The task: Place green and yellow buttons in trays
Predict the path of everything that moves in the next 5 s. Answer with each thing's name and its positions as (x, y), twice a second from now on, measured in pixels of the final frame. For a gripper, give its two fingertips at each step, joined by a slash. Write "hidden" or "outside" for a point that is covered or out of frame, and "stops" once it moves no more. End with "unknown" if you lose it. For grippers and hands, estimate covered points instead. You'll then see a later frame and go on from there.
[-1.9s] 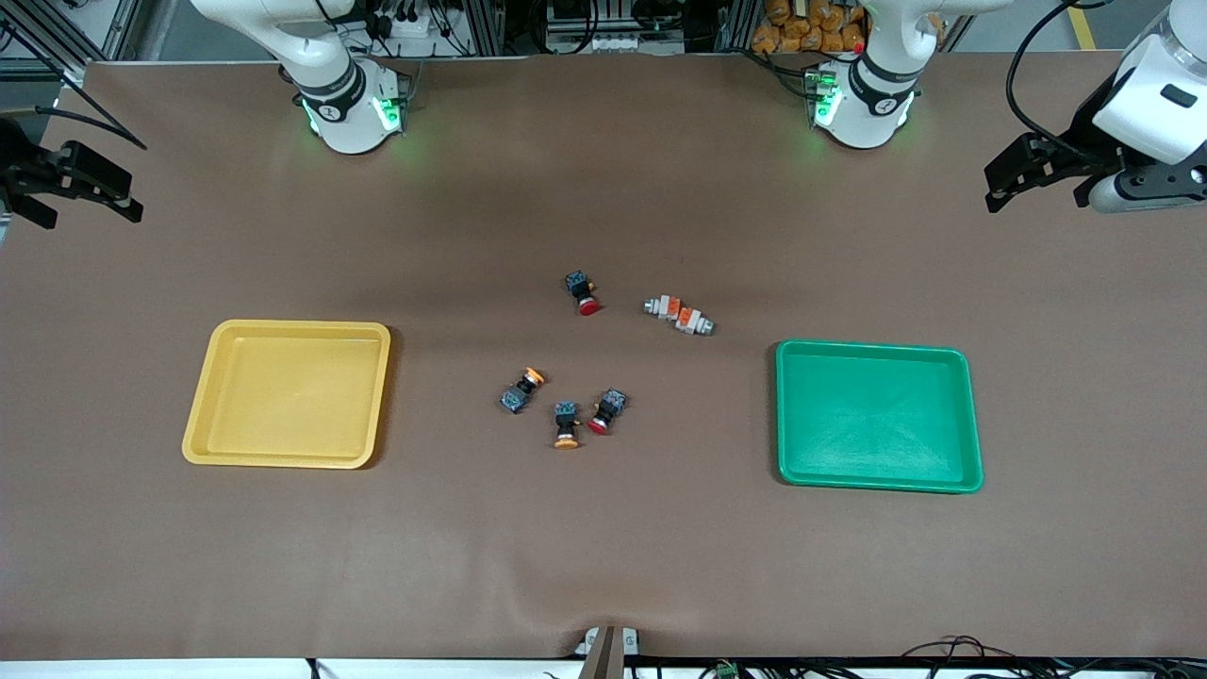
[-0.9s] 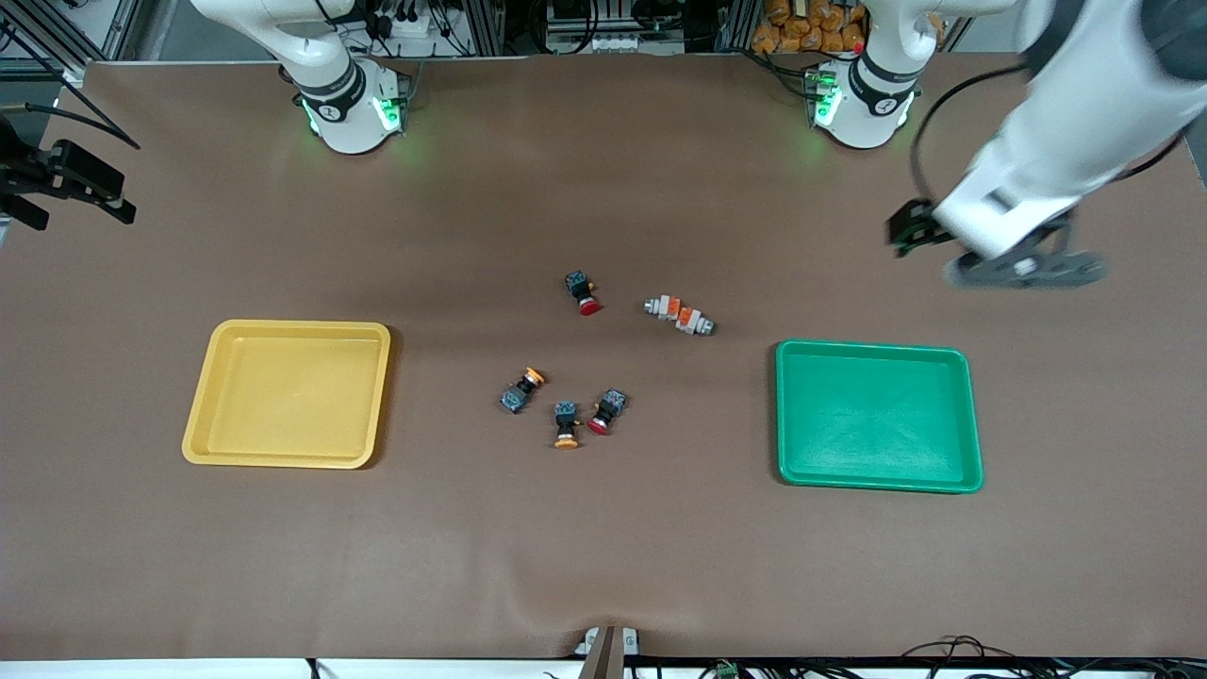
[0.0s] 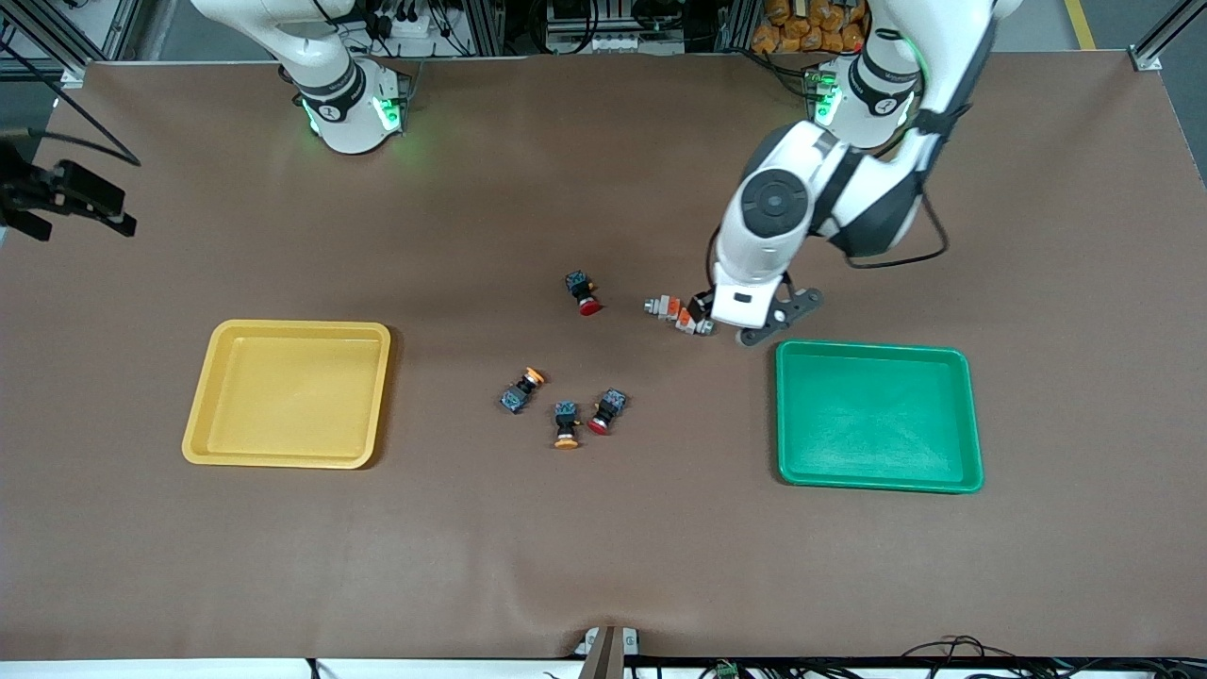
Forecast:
white and orange button: (694, 321) hidden hidden hidden hidden hidden hidden hidden hidden (918, 415) hidden
yellow-capped button: (522, 389) (522, 389) (522, 389) (522, 389) (522, 389) (522, 389) (522, 389) (522, 389) (514, 388) (431, 383) (330, 385)
robot's left gripper: (707, 316)/(752, 287) (677, 323)/(710, 288) (686, 331)/(712, 292) (685, 343)/(706, 304) (683, 337)/(694, 319) (731, 356)/(745, 339) (828, 383)/(845, 368) (895, 399)/(914, 387) (915, 423)/(936, 413) (897, 436)/(942, 413) (816, 418)/(855, 388)
robot's right gripper: (55, 235)/(133, 230) (89, 287)/(156, 288) (103, 304)/(167, 312) (204, 330)/(261, 344) (286, 333)/(334, 359) (386, 363)/(425, 398) (469, 382)/(501, 417) (496, 384)/(525, 414) (506, 393)/(520, 407) (417, 380)/(434, 396) (312, 384)/(332, 396)

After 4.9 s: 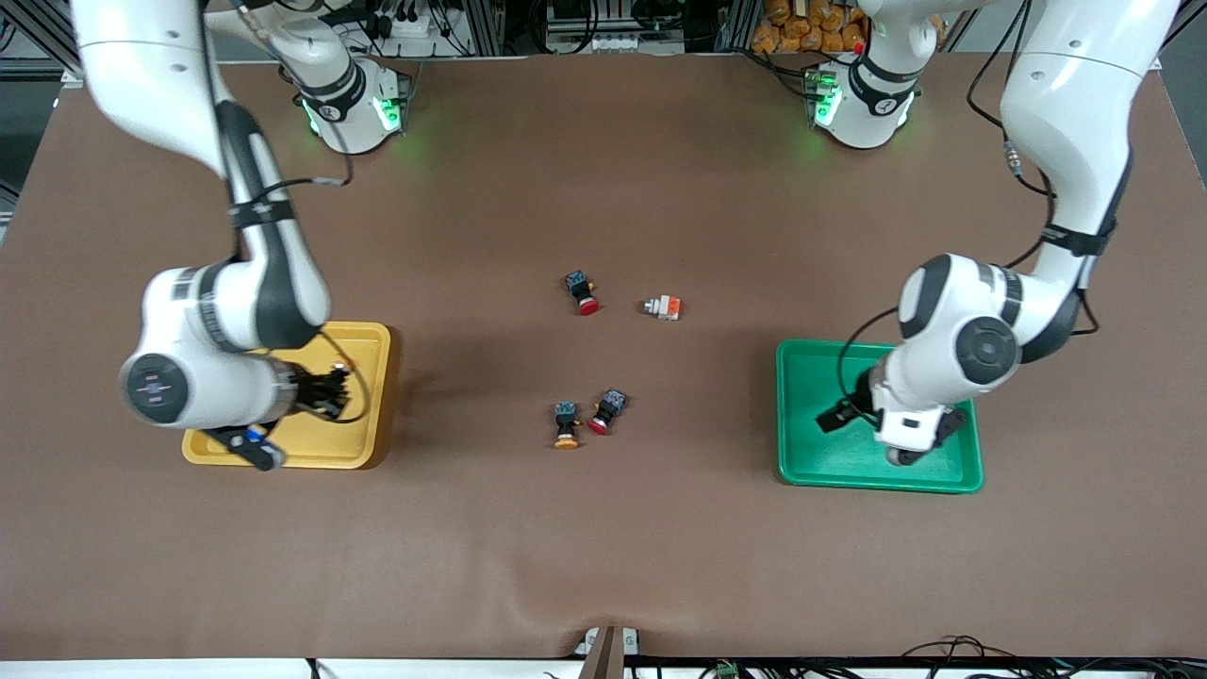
yellow-capped button: (334, 385) (301, 389) (268, 392) (281, 392) (281, 392) (281, 392) hidden hidden (281, 392) stops
robot's left gripper: (824, 421)/(864, 392) (758, 392)/(790, 355) (698, 354)/(724, 313) (695, 346)/(716, 302) (681, 336)/(700, 292) (663, 325)/(683, 284) (658, 315)/(674, 286) (665, 321)/(675, 305) (692, 343)/(706, 325) (735, 370)/(753, 355) (800, 374)/(823, 365)
robot's right gripper: (322, 382)/(342, 395) (260, 390)/(280, 397) (259, 396)/(279, 401) (253, 393)/(287, 402) (245, 386)/(290, 398) (262, 389)/(307, 401) (311, 390)/(359, 405) (367, 391)/(415, 410) (438, 394)/(488, 407) (505, 392)/(555, 398) (535, 400)/(579, 403)

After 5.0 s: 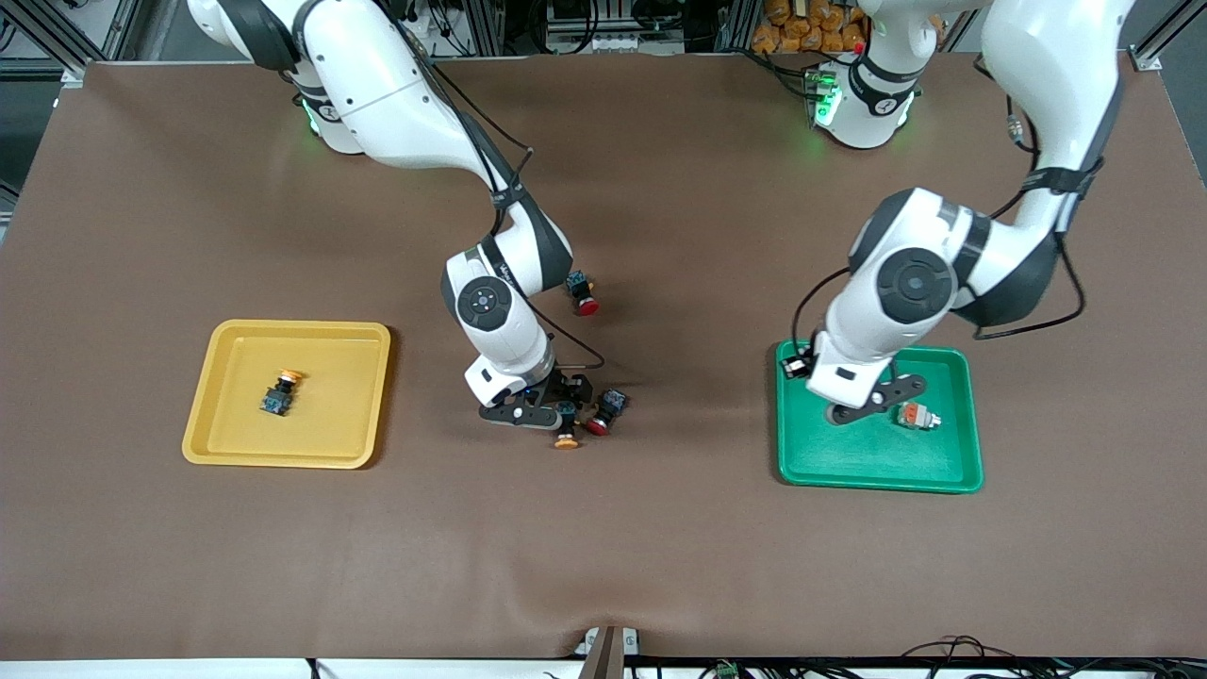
yellow-capped button: (566, 424) (566, 424) (512, 434) (433, 433) (345, 418) (318, 405) stops
robot's left gripper: (803, 374)/(826, 365) (848, 371)/(873, 364) (879, 374)/(904, 367) (898, 386)/(922, 381) (888, 399)/(910, 396) (856, 411)/(896, 406) (861, 407)/(917, 400) (920, 328)/(994, 315) (991, 261)/(1080, 254) (1009, 239)/(1093, 230) (992, 215)/(1071, 207)
robot's right gripper: (536, 400)/(580, 404) (554, 407)/(587, 410) (531, 415)/(551, 419) (425, 413)/(447, 418) (325, 391)/(346, 395) (306, 387)/(326, 391) (285, 389)/(331, 398) (231, 424)/(287, 431) (137, 394)/(200, 403) (83, 335)/(149, 343) (35, 285)/(103, 292)

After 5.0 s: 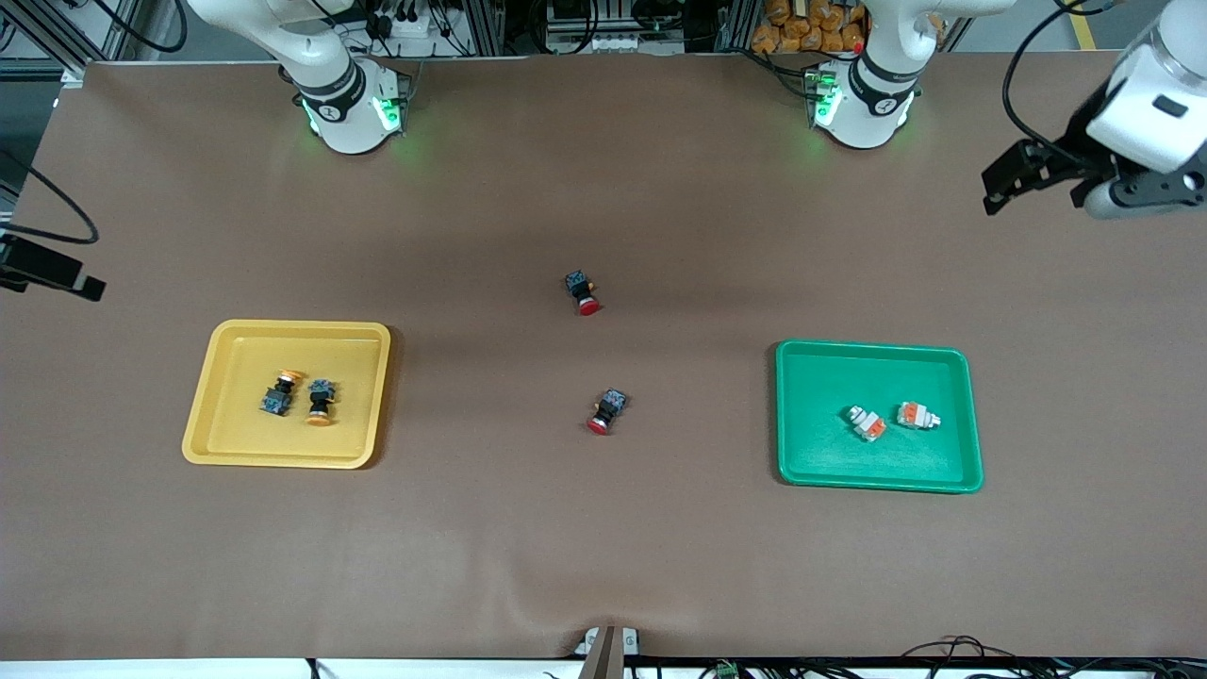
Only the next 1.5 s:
robot's left gripper: (990, 213)/(1070, 205) (1002, 182)/(1083, 175) (1004, 190)/(1086, 183) (1002, 192)/(1084, 185)
robot's right gripper: (33, 285)/(101, 292) (15, 267)/(90, 274) (42, 234)/(116, 238) (59, 225)/(131, 227)

